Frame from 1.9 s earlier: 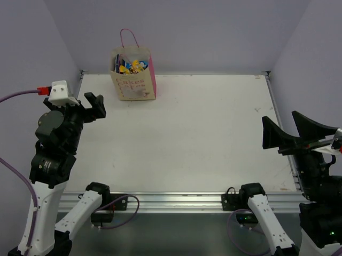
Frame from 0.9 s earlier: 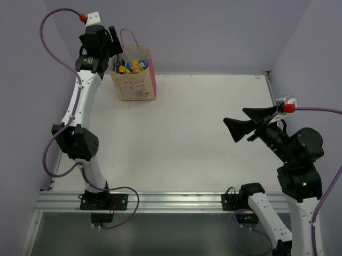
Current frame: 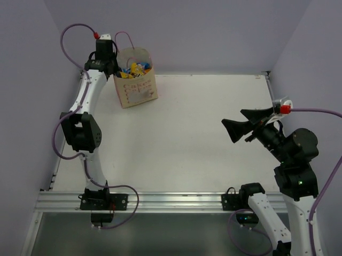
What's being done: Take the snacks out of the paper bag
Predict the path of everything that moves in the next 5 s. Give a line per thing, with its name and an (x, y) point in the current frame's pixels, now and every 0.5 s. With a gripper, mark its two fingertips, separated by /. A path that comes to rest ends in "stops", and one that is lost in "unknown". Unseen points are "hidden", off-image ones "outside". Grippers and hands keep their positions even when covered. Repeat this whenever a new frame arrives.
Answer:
paper bag with pink sides: (135, 79) (128, 97) (125, 106) (124, 106) (124, 105) (139, 112) (140, 116) stops
plain yellow snack packet: (136, 69) (126, 87) (125, 96) (125, 97) (124, 97) (146, 110) (150, 118) (152, 118) (153, 120) (155, 116) (188, 85)
yellow M&M's packet: (126, 76) (122, 98) (121, 108) (121, 108) (121, 108) (140, 121) (143, 126) (144, 127) (145, 128) (146, 128) (147, 126)
small light blue snack packet: (128, 69) (121, 87) (118, 96) (119, 97) (119, 95) (137, 103) (141, 105) stops
navy and red crisp packet: (119, 75) (117, 102) (113, 110) (113, 109) (112, 108) (134, 124) (137, 128) (139, 129) (139, 129) (138, 128) (138, 126)
blue salt and vinegar crisp packet: hidden (114, 103) (111, 110) (111, 110) (110, 109) (132, 126) (136, 129) (137, 130) (137, 131) (137, 129) (136, 128)
large orange snack bag: (143, 73) (135, 88) (134, 96) (134, 96) (133, 95) (148, 105) (149, 110) (149, 112) (149, 113) (150, 111) (150, 109)
robot's left gripper: (113, 68)/(113, 68) (111, 100)/(111, 100) (96, 101)/(115, 97) (96, 85)/(109, 86) (109, 82)/(109, 82) (132, 89)/(132, 89) (139, 96)/(139, 96) stops
robot's right gripper: (224, 120)/(241, 111) (224, 124)/(242, 113) (224, 124)/(241, 113) (221, 127)/(237, 114) (219, 124)/(234, 112) (200, 113)/(212, 98) (151, 120)/(164, 109) (148, 115)/(162, 111) (152, 118)/(158, 117) (157, 119)/(157, 119) (203, 79)/(203, 79)

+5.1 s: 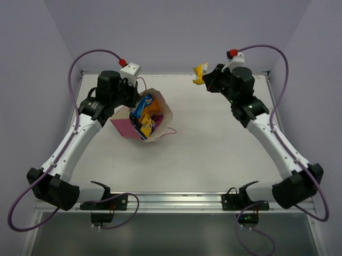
plain yellow snack packet: (200, 74) (189, 109) hidden (189, 109) (189, 109) (189, 109) hidden (189, 109) stops
robot's left gripper: (139, 96)/(139, 96) (140, 97)/(140, 97) (139, 97)/(139, 97) (140, 99)/(140, 99) (140, 99)/(140, 99) (140, 99)/(140, 99) (140, 104)/(140, 104) stops
robot's right gripper: (204, 76)/(204, 76) (181, 96)/(193, 95) (156, 114)/(168, 102) (140, 137)/(151, 127) (146, 131)/(146, 131) (145, 132)/(152, 125) (148, 117)/(158, 110) (141, 129)/(154, 124) (145, 128)/(149, 127) (149, 126)/(153, 124) (151, 123)/(158, 121)

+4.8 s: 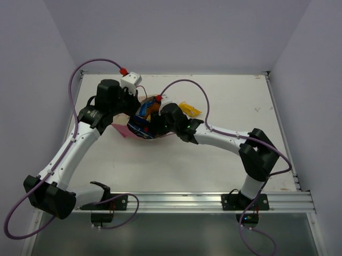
yellow M&M's packet: (152, 122) (153, 122) (156, 124) (158, 121) (193, 104) (208, 102) (208, 106) stops
small light blue snack packet: (145, 108) (145, 106) (145, 107) (145, 106) (145, 106) (145, 106) (144, 106) (144, 107) (144, 107) (178, 100) (217, 100)
robot's right gripper: (149, 128)/(156, 125) (153, 118)/(160, 116) (153, 123)/(157, 122) (160, 118)/(160, 118) (205, 85)/(205, 85) (205, 96)/(217, 99) (153, 105)/(163, 105) (138, 112)/(147, 112) (137, 111)/(142, 111) (153, 110)/(153, 110) (220, 101)/(220, 101)

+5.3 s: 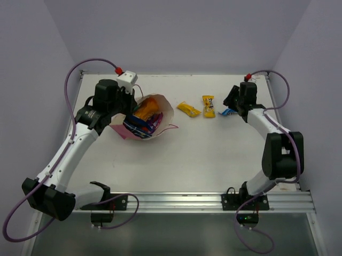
navy and red crisp packet: (140, 124) (140, 124) (138, 125) (138, 125) (138, 125) (143, 117) (155, 103) (201, 87) (195, 119) (190, 142) (190, 142)
robot's right gripper: (225, 100)/(231, 102) (164, 111)/(175, 104) (134, 130)/(141, 120) (134, 128)/(142, 119) (135, 125)/(142, 117) (139, 123)/(139, 123) (164, 103)/(164, 103) (206, 89)/(206, 89) (179, 137)/(189, 131) (153, 111)/(161, 100) (136, 137)/(141, 127)

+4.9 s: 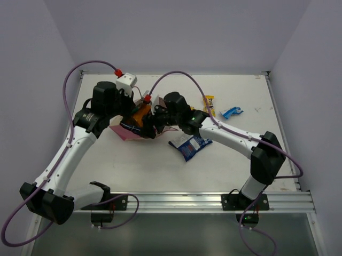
paper bag with pink sides: (141, 119) (140, 119) (141, 119) (141, 118) (142, 118) (143, 119) (145, 121) stops
blue salt and vinegar crisp packet: (136, 129) (136, 129) (137, 126) (170, 114) (220, 119) (234, 139) stops
purple snack packet: (151, 126) hidden hidden (149, 127) (149, 126) (149, 127) (151, 129) (153, 132) (156, 132) (159, 129) (159, 127)
large orange snack bag: (143, 114) (143, 114) (143, 114) (142, 114) (142, 115) (143, 115) (146, 116) (151, 116) (155, 115) stops
robot's left gripper: (135, 106)/(135, 106) (135, 106)/(135, 106) (134, 105)/(134, 105) (132, 105)/(132, 105) (135, 105)/(135, 105) (138, 106)/(138, 106) (143, 109)/(143, 109) (149, 109)/(149, 109) stops
robot's right gripper: (140, 133)/(145, 123) (134, 137)/(139, 128) (142, 126)/(142, 126) (191, 98)/(191, 98) (246, 115)/(246, 115) (210, 127)/(220, 125) (159, 112)/(171, 111) (151, 127)/(162, 129) (152, 132)/(162, 135) (160, 125)/(169, 129) (161, 125)/(161, 125)

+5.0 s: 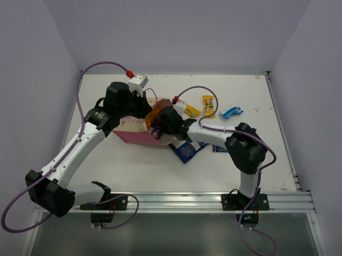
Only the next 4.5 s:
purple snack packet: (159, 128) (171, 113) (231, 93) (230, 86) (226, 95) stops
large orange snack bag: (154, 115) (153, 116) (154, 116) (152, 117) (152, 118) (150, 118) (149, 118) (150, 117) (155, 108) (183, 79)
robot's left gripper: (152, 109)/(152, 109) (150, 107)/(150, 107) (149, 106)/(149, 106) (147, 108)/(147, 108) (147, 109)/(147, 109) (145, 108)/(145, 108) (145, 107)/(145, 107) (145, 108)/(145, 108) (141, 105)/(141, 105) (138, 105)/(138, 105)
robot's right gripper: (161, 125)/(161, 125) (175, 108)/(175, 108) (239, 88)/(239, 88) (236, 79)/(237, 79) (233, 86)/(244, 94) (164, 107)/(176, 109) (146, 119)/(157, 122) (150, 122)/(150, 122) (155, 108)/(155, 108) (191, 79)/(191, 79)

